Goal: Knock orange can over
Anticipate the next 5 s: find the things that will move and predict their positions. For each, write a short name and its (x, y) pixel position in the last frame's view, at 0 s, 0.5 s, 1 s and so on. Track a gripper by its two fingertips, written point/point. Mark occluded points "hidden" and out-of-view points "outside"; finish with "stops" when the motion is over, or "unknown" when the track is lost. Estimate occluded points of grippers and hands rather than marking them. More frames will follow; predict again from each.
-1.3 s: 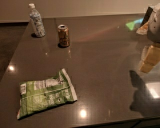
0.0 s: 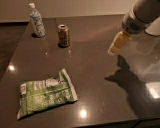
robot gripper: (110, 54)/(125, 26) (98, 46)/(117, 22) (88, 43)/(108, 20) (79, 41)/(99, 21) (72, 38)/(91, 20) (66, 37)/(86, 21) (60, 37)/(80, 22) (56, 38)/(76, 23) (54, 38)/(70, 25) (56, 35)/(67, 26) (58, 33)/(63, 27)

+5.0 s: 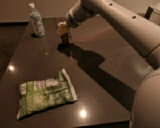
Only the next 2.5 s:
orange LaCroix can: (65, 33) (66, 31) (69, 32) (72, 36) (73, 38) (74, 39)
robot gripper: (58, 33)/(63, 27) (59, 31)/(64, 25) (62, 33)/(66, 27) (65, 37)/(68, 30) (67, 41)/(69, 33) (69, 42)/(70, 34)

